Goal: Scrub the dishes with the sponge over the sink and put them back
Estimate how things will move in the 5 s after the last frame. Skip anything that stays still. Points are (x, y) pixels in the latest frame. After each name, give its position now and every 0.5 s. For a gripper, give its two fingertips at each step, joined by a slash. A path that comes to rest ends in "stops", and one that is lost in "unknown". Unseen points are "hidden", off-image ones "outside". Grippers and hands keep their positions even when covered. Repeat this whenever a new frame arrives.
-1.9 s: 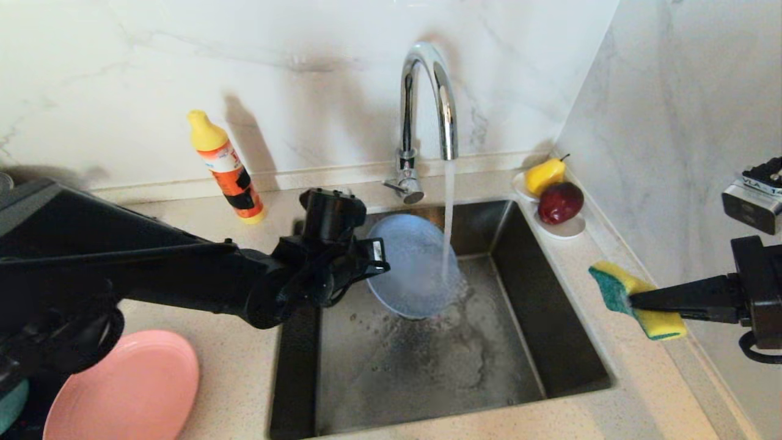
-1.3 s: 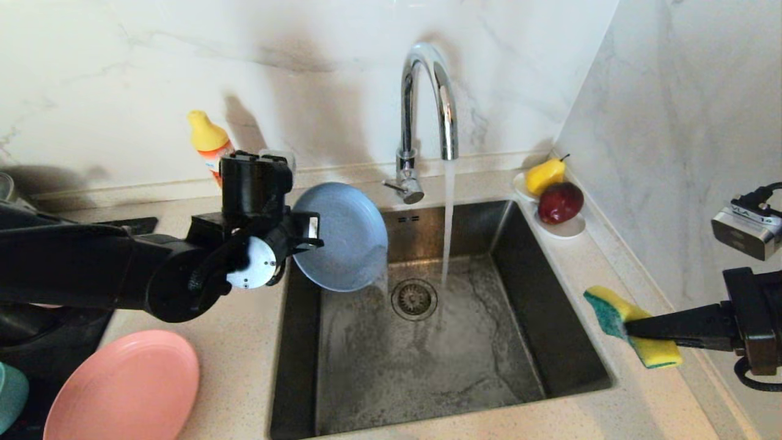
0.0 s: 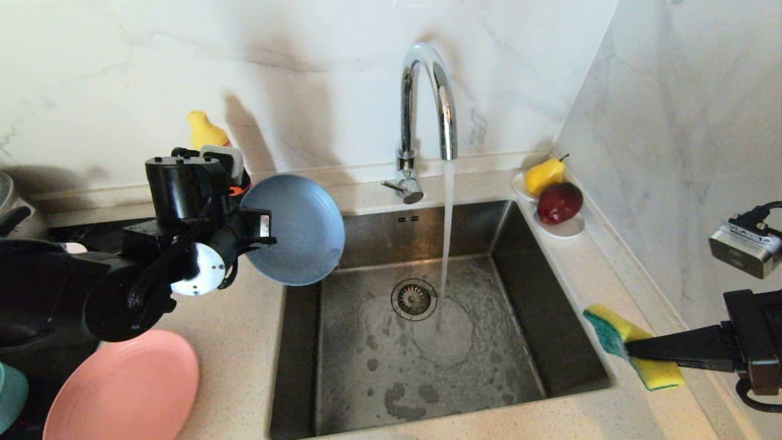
blue plate: (291, 230) (261, 224) (200, 229) (178, 238) (177, 243) (174, 246) (170, 249) stops
yellow and green sponge: (633, 347) (617, 340) (611, 341) (609, 335) (606, 337) (605, 341) (604, 346) (602, 351) (595, 357) (589, 364) (589, 366)
robot's left gripper: (238, 211)/(239, 211) (200, 216)/(201, 216) (127, 231)/(127, 230) (112, 244)/(113, 243) (115, 255)/(115, 254) (107, 262)/(107, 261) (92, 276)/(120, 259) (48, 295)/(108, 268) (14, 379)/(99, 351) (31, 402)/(116, 370) (62, 409)/(139, 371)
robot's right gripper: (630, 347)/(630, 348) (615, 340)/(615, 341) (607, 341)/(607, 342) (607, 332)/(607, 333) (603, 339)/(604, 340) (604, 345)/(604, 346) (603, 345)/(604, 346) (599, 349)/(599, 349) (590, 362)/(591, 363) stops

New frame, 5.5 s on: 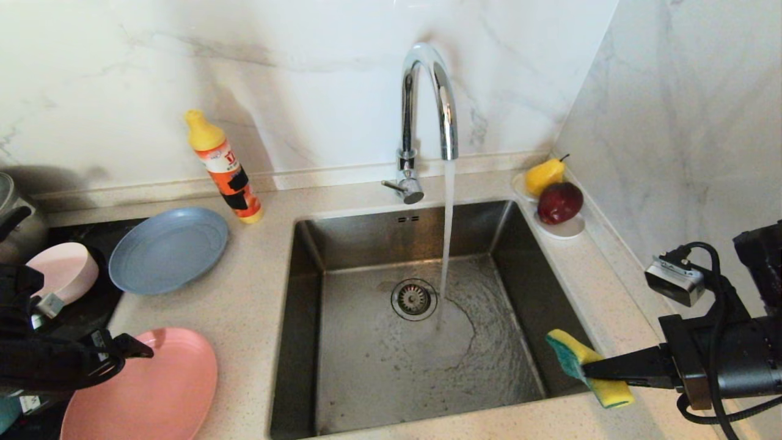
pink plate: (139, 395) (148, 391) (154, 382) (158, 364) (164, 371) (166, 390) (192, 386) (208, 382) stops
yellow and green sponge: (589, 368) (586, 365) (583, 363) (580, 363) (580, 365) (582, 365) (580, 367) (580, 368) (578, 369) (576, 369) (571, 368)
robot's left gripper: (81, 395)/(148, 353) (90, 395)/(140, 364) (92, 397)/(95, 396) (85, 396)/(86, 395) (88, 406)/(89, 406) (79, 421)/(80, 421) (74, 424)/(112, 409) (73, 407)/(129, 378) (95, 396)/(150, 359) (125, 409)/(180, 367) (102, 412)/(171, 375)
robot's right gripper: (587, 369)/(588, 370) (586, 369)/(587, 370) (579, 362)/(580, 362) (577, 364)/(577, 365) (578, 366)/(579, 367) (581, 367)/(582, 368) (579, 368)/(579, 369) (578, 368)/(579, 369) (577, 370)/(577, 371) (574, 371)/(574, 372) (570, 369)/(570, 370)

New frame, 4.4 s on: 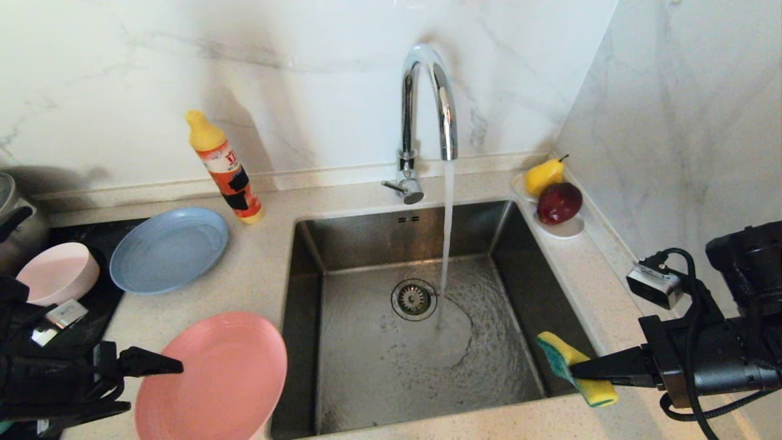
pink plate: (211, 381) (211, 381) (211, 381) (207, 381) (190, 381) stops
robot's left gripper: (126, 408)/(179, 366) (109, 412)/(175, 374) (86, 402)/(164, 376) (76, 399)/(157, 379) (52, 396)/(137, 380) (67, 394)/(147, 369) (91, 410)/(165, 373) (95, 416)/(168, 378) (96, 417)/(170, 380) (99, 411)/(171, 374) (108, 406)/(160, 379)

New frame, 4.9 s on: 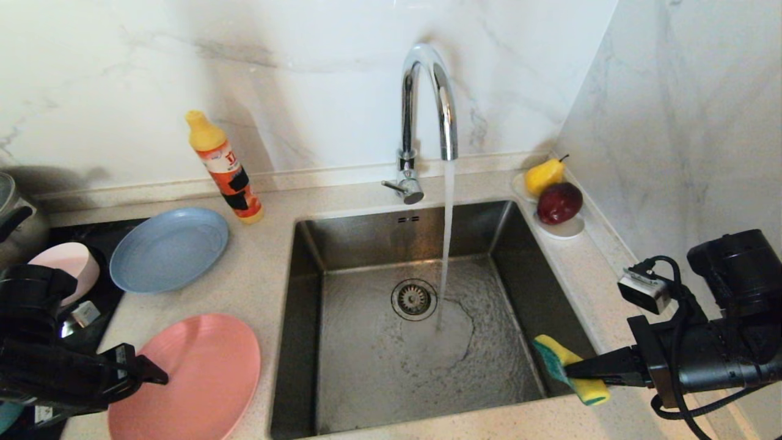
pink plate: (184, 381) (194, 368) (199, 367) (204, 367) (269, 346) (338, 325) (407, 303) (414, 298) (421, 293) (423, 287) (355, 269)
yellow and green sponge: (571, 370) (571, 370) (572, 369) (574, 367) (583, 359) (592, 351) (601, 342) (603, 345) (605, 348) (605, 351) (589, 355)
robot's left gripper: (104, 408)/(163, 379) (131, 399)/(137, 396) (122, 403)/(127, 401) (127, 383)/(128, 382) (163, 341)/(164, 341) (264, 296)/(265, 296) (343, 297)/(344, 297) (386, 312)/(387, 312) (395, 300)/(396, 300) (368, 294)/(369, 293) (297, 271)/(298, 271)
robot's right gripper: (570, 371)/(570, 372) (569, 372)/(570, 372) (570, 370)/(570, 371) (573, 369)/(573, 369) (587, 353)/(587, 353) (592, 342)/(593, 343) (599, 344)/(599, 344) (602, 347)/(603, 347) (604, 353)/(605, 353) (604, 352)/(604, 353) (587, 355)/(588, 356)

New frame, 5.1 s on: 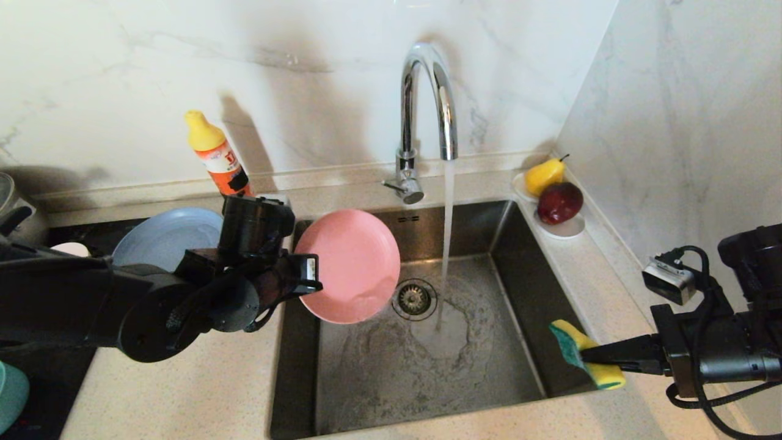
pink plate: (346, 266) (327, 232) (342, 257) (360, 339) (371, 330) (381, 321) (391, 322) (395, 332) (395, 341) (396, 334) (393, 330)
yellow and green sponge: (586, 356) (585, 355) (579, 355) (539, 371) (474, 384) (409, 398) (378, 386) (383, 354) (397, 328) (422, 334) (403, 357)
robot's left gripper: (292, 263)/(293, 263) (267, 227)/(268, 227) (278, 241)/(279, 241) (294, 307)/(295, 307) (296, 295)/(296, 296) (313, 293)/(314, 293) (326, 289)/(327, 290) (329, 299)/(330, 299) (327, 306)/(328, 306) (327, 299)/(327, 299) (327, 293)/(327, 294)
robot's right gripper: (586, 356)/(586, 356) (584, 357)/(584, 357) (579, 356)/(579, 357) (537, 372)/(537, 373) (451, 394)/(452, 394) (395, 406)/(396, 406) (375, 386)/(377, 386) (382, 354)/(383, 354) (399, 325)/(400, 326) (431, 326)/(432, 327) (407, 360)/(408, 361)

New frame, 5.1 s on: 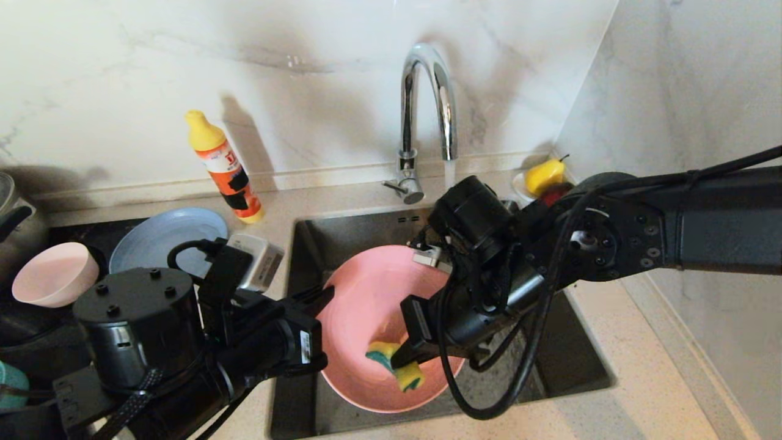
pink plate: (392, 329) (393, 331) (393, 338) (392, 336) (390, 333) (391, 334) (392, 330) (400, 302) (420, 274) (440, 274) (458, 275)
yellow and green sponge: (395, 364) (381, 344) (384, 322) (403, 331) (403, 365) (385, 350) (423, 307) (514, 284) (604, 259) (616, 271) (626, 282)
robot's left gripper: (327, 290)/(328, 291) (328, 291)/(329, 292) (328, 297)/(329, 297) (325, 294)/(326, 294) (325, 292)/(325, 293) (325, 295)/(325, 295) (322, 293)/(323, 294) (328, 272)/(328, 272) (362, 244)/(363, 244) (393, 248)/(393, 248) (411, 255)/(412, 255)
robot's right gripper: (397, 361)/(399, 361) (382, 340)/(383, 340) (383, 321)/(384, 322) (418, 319)/(419, 319) (404, 370)/(406, 370) (372, 346)/(373, 346) (424, 307)/(425, 307) (506, 280)/(507, 281) (619, 264)/(620, 265) (621, 275)/(622, 275) (623, 283)/(623, 283)

